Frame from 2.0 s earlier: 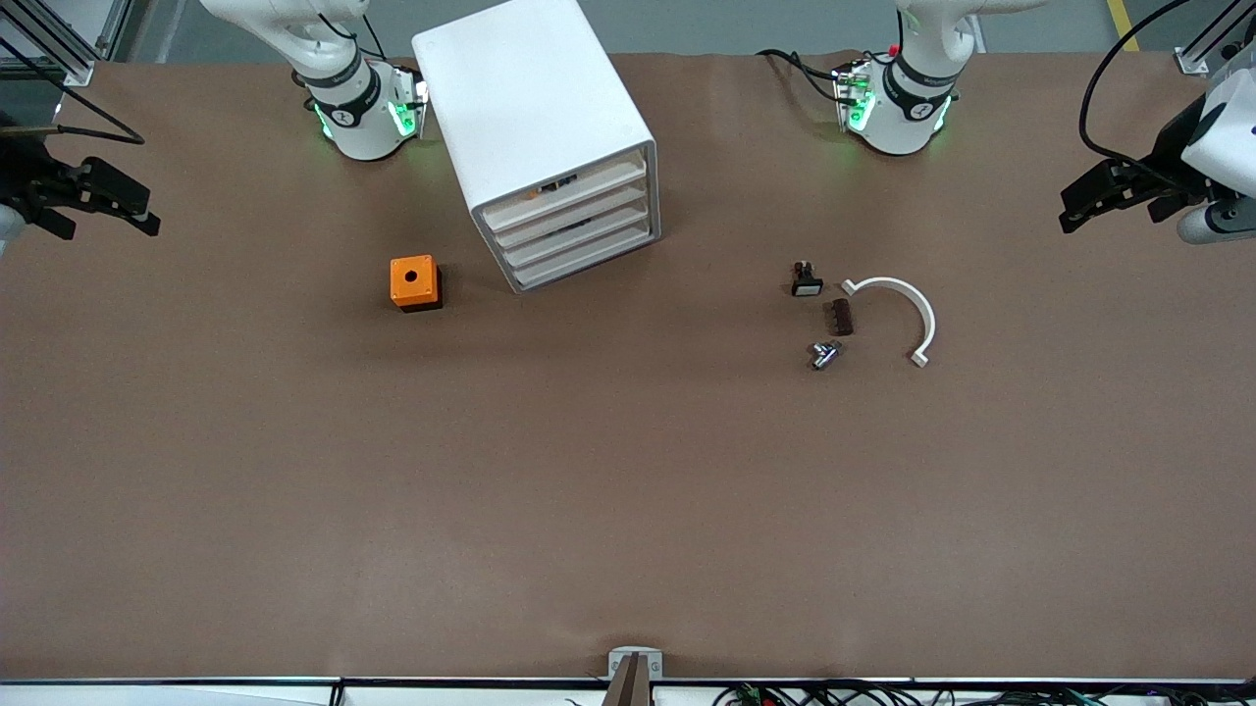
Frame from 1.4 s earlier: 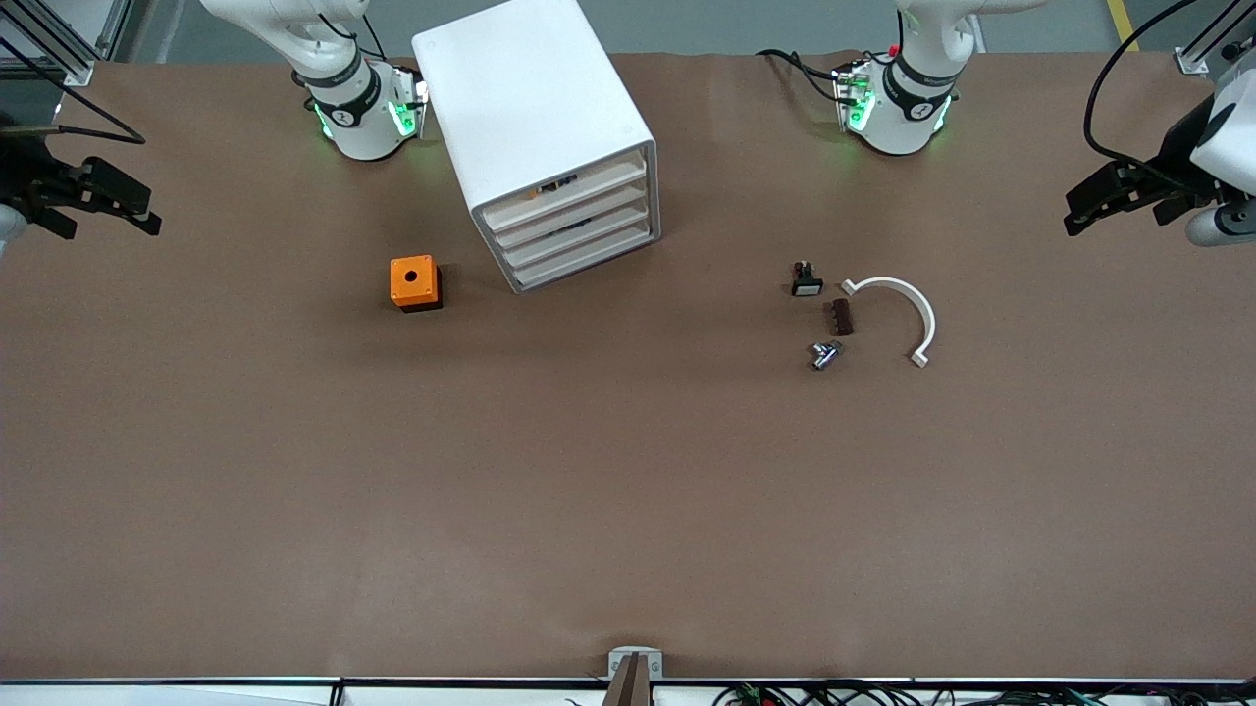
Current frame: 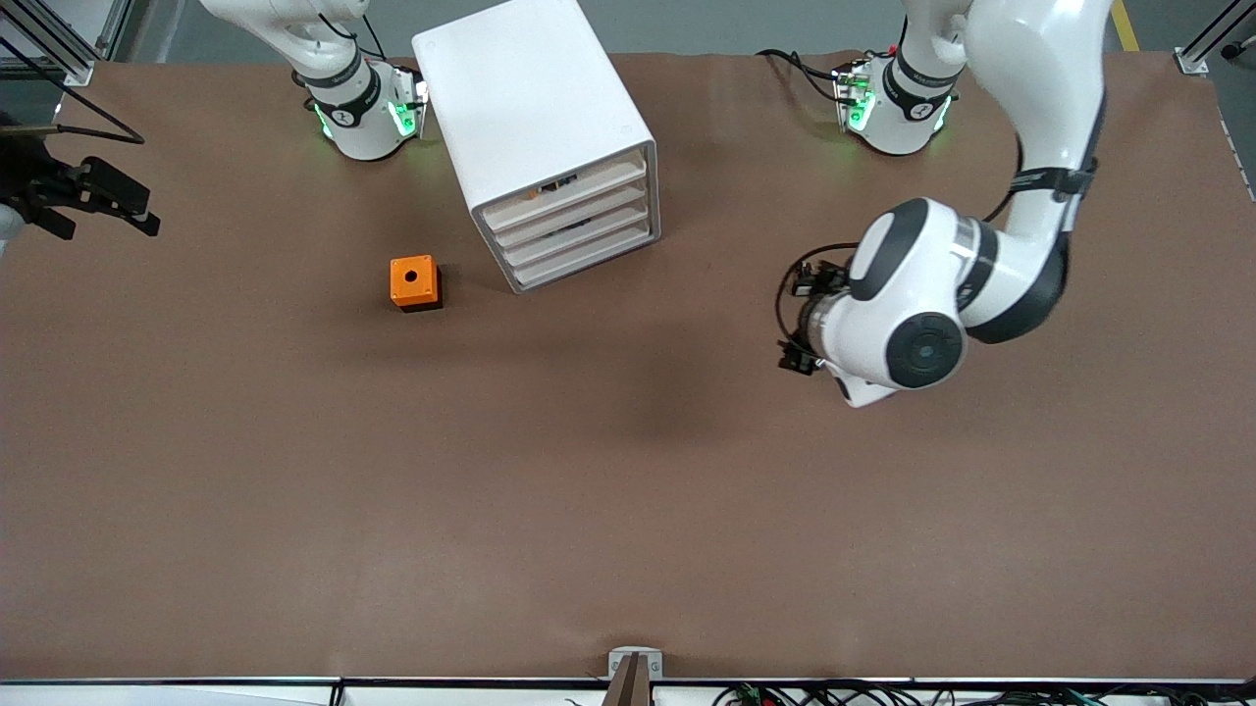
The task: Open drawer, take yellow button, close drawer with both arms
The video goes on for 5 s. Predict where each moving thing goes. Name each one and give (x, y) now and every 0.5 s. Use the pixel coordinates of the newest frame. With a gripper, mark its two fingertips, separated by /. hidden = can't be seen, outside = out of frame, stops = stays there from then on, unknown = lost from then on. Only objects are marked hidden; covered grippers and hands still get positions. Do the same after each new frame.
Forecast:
white top drawer: (536, 122) (536, 122) (536, 122) (536, 122) (540, 132) (554, 164) (587, 236) stops
yellow push button with black and blue body: (552, 186) (552, 186) (552, 186) (552, 186) (554, 190) (564, 207) (600, 277) stops
robot's left gripper: (783, 341)/(806, 285) (677, 289)/(676, 234) (622, 240)/(617, 211) (601, 211)/(595, 185) (594, 191)/(591, 178) (610, 220)/(609, 214) (642, 291)/(640, 284) (647, 320)/(636, 283) (702, 353)/(689, 305) (762, 367)/(768, 307) (785, 376)/(821, 325)
robot's right gripper: (77, 233)/(155, 229) (82, 235)/(161, 230) (77, 237)/(157, 230) (75, 237)/(156, 230) (73, 247)/(151, 242) (128, 321)/(198, 317) (234, 277)/(295, 304) (424, 239)/(472, 281) (545, 240)/(585, 284) (576, 250)/(612, 294) (584, 259)/(619, 302)

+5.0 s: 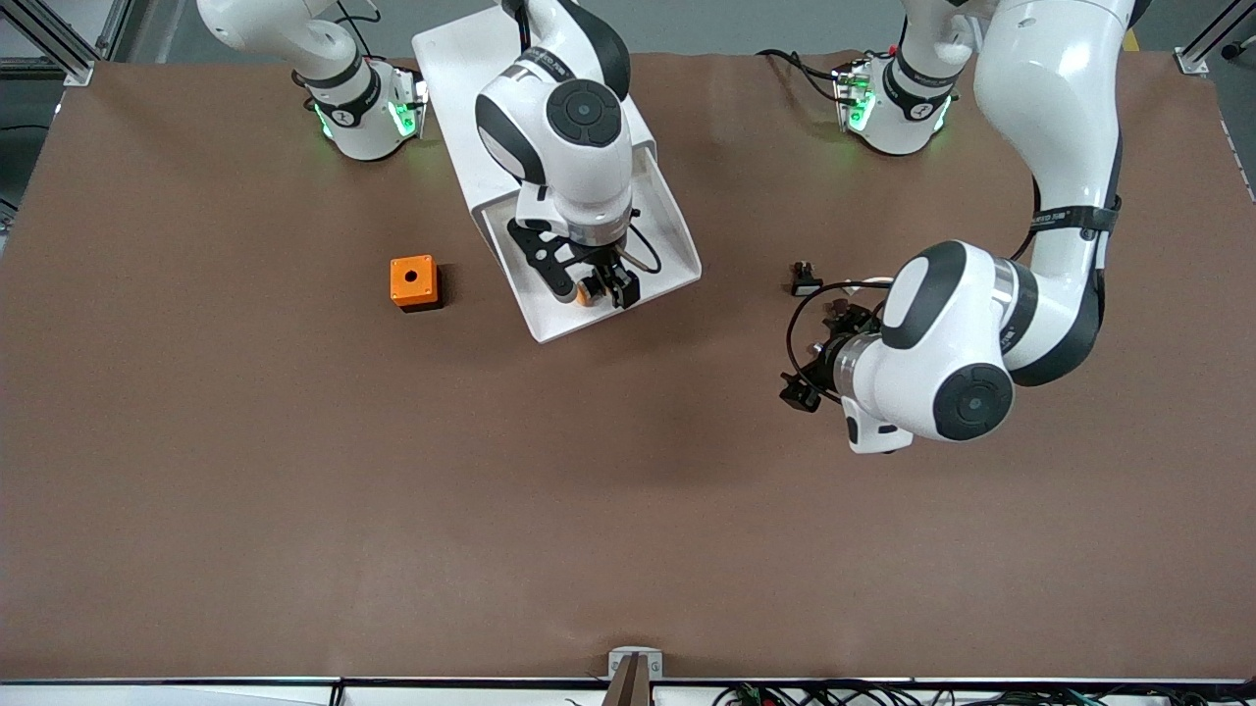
white top drawer: (587, 237) (587, 237) (585, 234) (572, 203) (537, 125) stops
yellow push button with black and blue body: (599, 280) (586, 283) (476, 308) (243, 378) (191, 428) (201, 445) (225, 455) stops
robot's left gripper: (786, 376)/(824, 327) (733, 369)/(786, 341) (649, 345)/(701, 321) (605, 296)/(655, 271) (576, 240)/(625, 215) (568, 220)/(615, 196) (570, 218)/(617, 194) (641, 307)/(686, 271) (839, 391)/(888, 348) (978, 366)/(1042, 332) (1059, 296)/(1142, 278)
robot's right gripper: (585, 260)/(618, 301) (598, 275)/(614, 294) (476, 292)/(498, 310) (235, 369)/(261, 378) (189, 420)/(213, 424) (197, 438)/(220, 440) (197, 446)/(235, 446) (174, 438)/(227, 439) (126, 382)/(186, 389) (93, 319)/(161, 327) (87, 304)/(158, 310)

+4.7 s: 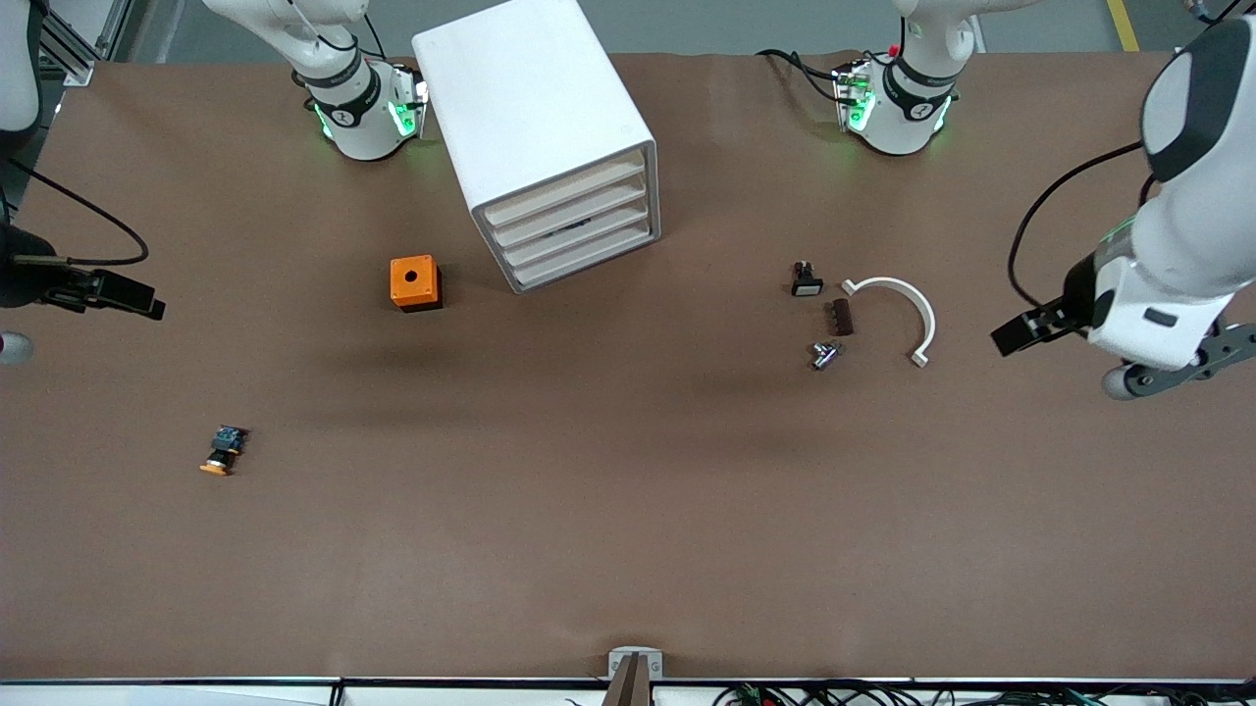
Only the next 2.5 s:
robot's left gripper: (1004, 348)/(1076, 320) (1068, 268)/(1151, 254) (1055, 223)/(1137, 212) stops
robot's right gripper: (88, 305)/(159, 312) (77, 305)/(150, 311) (89, 282)/(162, 288) (78, 262)/(153, 268) (79, 266)/(155, 269) (88, 258)/(163, 259)

